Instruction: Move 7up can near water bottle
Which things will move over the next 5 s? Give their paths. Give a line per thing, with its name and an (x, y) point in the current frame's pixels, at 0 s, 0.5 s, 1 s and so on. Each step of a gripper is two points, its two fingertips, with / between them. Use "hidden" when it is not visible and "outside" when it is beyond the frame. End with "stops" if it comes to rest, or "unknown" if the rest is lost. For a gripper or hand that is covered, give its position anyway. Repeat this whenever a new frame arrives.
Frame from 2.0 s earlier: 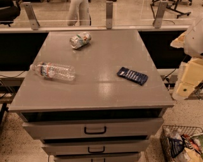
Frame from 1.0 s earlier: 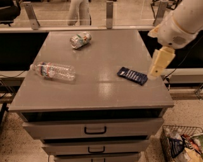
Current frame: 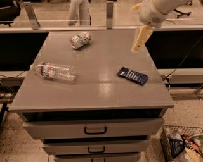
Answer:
robot gripper: (134, 51)/(131, 10) (132, 51)/(129, 11) (126, 47)/(124, 9) (120, 44)/(117, 8) (115, 42)/(107, 9) (109, 42)/(96, 11) (104, 42)/(85, 15) (102, 45)/(79, 22) (99, 47)/(76, 25) (96, 48)/(73, 29) (90, 48)/(76, 39)

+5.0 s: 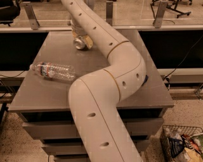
7up can: (82, 41) (84, 38) (88, 32) (91, 31) (88, 32) (82, 32) (80, 37) (82, 47) (85, 57) (82, 59) (78, 60)
robot gripper: (90, 48)/(76, 39) (90, 44)/(77, 35) (93, 39)/(81, 28) (94, 39)/(84, 26) (92, 40)/(81, 28) (86, 40)/(74, 28) (86, 45)/(72, 34) (88, 55)/(74, 44) (90, 64)/(76, 54) (87, 66)/(73, 55) (83, 67)/(69, 57)

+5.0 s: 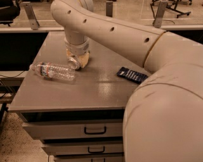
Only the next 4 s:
7up can: (78, 60) (73, 61) (72, 62) (73, 64) (76, 66) stops
robot gripper: (83, 67)/(69, 57) (78, 69)/(63, 58) (77, 70)/(62, 59) (78, 72)/(61, 60) (82, 75)/(61, 59) (89, 76)/(55, 57) (91, 74)/(53, 53) (96, 61)/(57, 32) (105, 43)/(69, 1)

